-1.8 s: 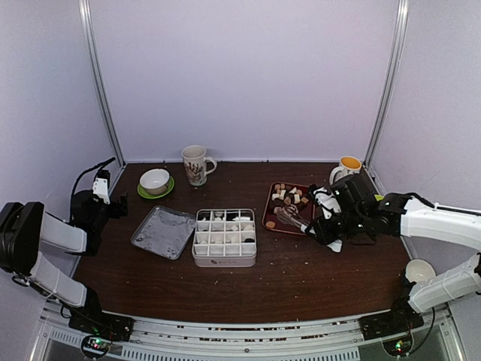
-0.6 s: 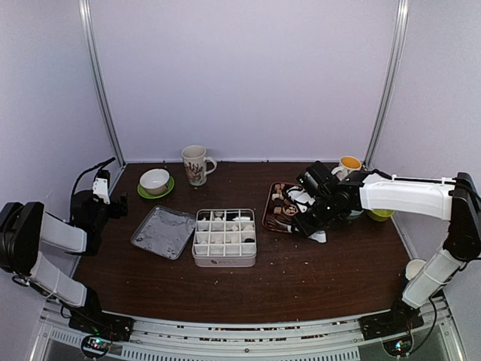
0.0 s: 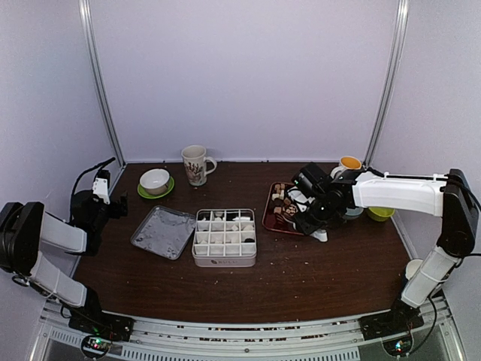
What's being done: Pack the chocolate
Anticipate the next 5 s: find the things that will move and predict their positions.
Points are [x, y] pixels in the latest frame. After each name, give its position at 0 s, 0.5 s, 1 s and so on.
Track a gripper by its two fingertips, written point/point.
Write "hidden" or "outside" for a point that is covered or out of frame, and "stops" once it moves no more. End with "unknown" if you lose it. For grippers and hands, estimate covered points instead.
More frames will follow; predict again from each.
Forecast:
tongs with white handle: [298, 226] [301, 216] [293, 222] [276, 232] [258, 243] [244, 250] [241, 252] [239, 252] [238, 251] [238, 249] [244, 243]
round caramel chocolate: [279, 217] [279, 206] [265, 212] [244, 224] [224, 235] [208, 244] [204, 246] [203, 248] [202, 250] stops
robot's right gripper: [299, 228]/[306, 223] [300, 218]/[307, 214] [291, 224]/[297, 220] [273, 233]/[278, 228] [252, 251]/[257, 246] [244, 254]/[249, 248] [241, 255]/[246, 249] [238, 257]/[243, 251] [238, 253]/[243, 247] [237, 251]/[243, 243] [237, 250]/[244, 243]

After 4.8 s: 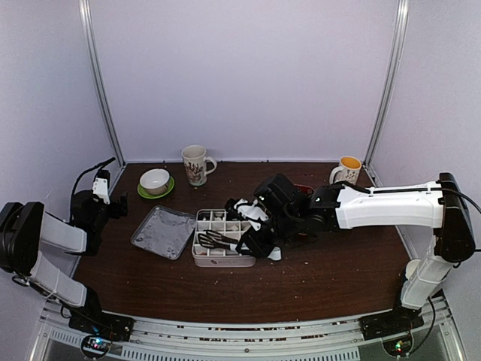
tongs with white handle: [238, 247] [254, 235] [269, 223] [291, 222] [302, 221] [307, 221] [309, 221] [305, 221] [299, 220] [297, 219] [300, 216]
robot's right gripper: [237, 251]/[243, 243] [242, 243]/[249, 235] [266, 226]/[274, 218] [291, 222]/[301, 216] [301, 222]/[311, 217] [305, 222]/[315, 217] [306, 223]/[316, 219] [301, 226]/[311, 221] [293, 222]/[303, 218] [295, 220]/[304, 216] [300, 218]/[307, 214]

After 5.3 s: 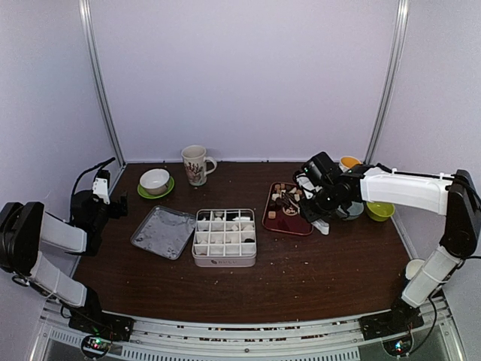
tongs with white handle: [304, 213] [308, 216] [309, 220] [305, 223] [297, 228] [295, 228] [298, 230] [297, 233] [294, 237] [273, 253] [260, 254]
robot's right gripper: [302, 214]/[309, 210] [304, 215]/[311, 212] [307, 222]/[313, 219] [302, 225]/[307, 222] [296, 227]/[300, 224] [293, 231]/[297, 228] [297, 232]/[301, 228] [297, 233]/[302, 229] [295, 236]/[299, 233] [273, 257]/[276, 253] [258, 258]/[261, 253]

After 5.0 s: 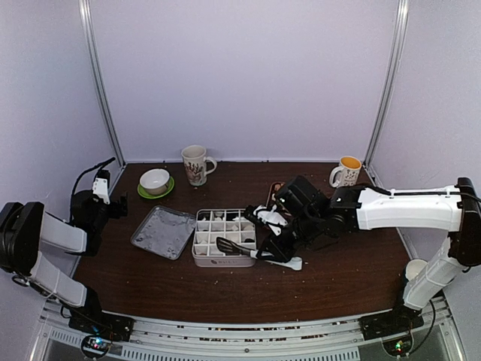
tongs with white handle: [259, 254] [260, 249] [289, 232] [298, 225] [296, 224] [298, 221] [298, 223] [299, 218] [291, 207] [289, 210] [289, 211]
robot's right gripper: [257, 258]/[261, 253] [259, 252]/[263, 247] [296, 223]/[303, 218] [293, 225]/[302, 221] [294, 226]/[302, 221] [296, 223]/[304, 219] [296, 224]/[304, 219] [296, 222]/[306, 217] [288, 206]/[298, 202] [286, 210]/[295, 208] [285, 211]/[294, 209]

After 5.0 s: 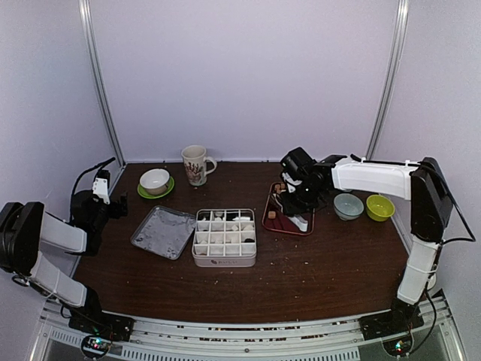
tongs with white handle: [289, 211] [290, 212] [289, 215] [289, 217] [292, 220] [293, 216] [292, 216] [279, 234] [270, 245] [269, 245] [282, 232]
round dark chocolate: [273, 204] [273, 204] [273, 204] [273, 204] [276, 204] [276, 203] [273, 203] [248, 223] [235, 243] [234, 253] [234, 253]
robot's right gripper: [285, 211]/[294, 210] [287, 211]/[295, 210] [284, 216]/[292, 215] [282, 218]/[291, 217] [288, 220]/[297, 217] [289, 217]/[297, 214] [292, 210]/[298, 208] [278, 241]/[282, 237] [271, 252]/[274, 246] [268, 252]/[273, 244] [280, 233]/[286, 226]

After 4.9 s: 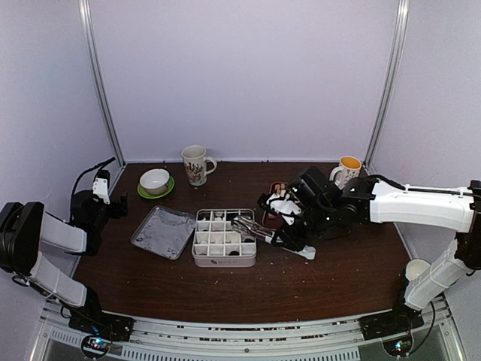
tongs with white handle: [273, 238] [310, 215] [324, 219] [333, 223] [326, 224] [323, 223] [319, 220] [315, 216] [315, 216] [315, 211] [305, 222]
robot's right gripper: [273, 242]/[279, 234] [309, 217]/[317, 212] [323, 221]/[332, 218] [331, 224]/[340, 221] [324, 226]/[333, 224] [317, 222]/[327, 219] [312, 217]/[322, 215] [311, 216]/[320, 214] [311, 217]/[320, 214] [312, 212]/[320, 209] [308, 219]/[315, 216]

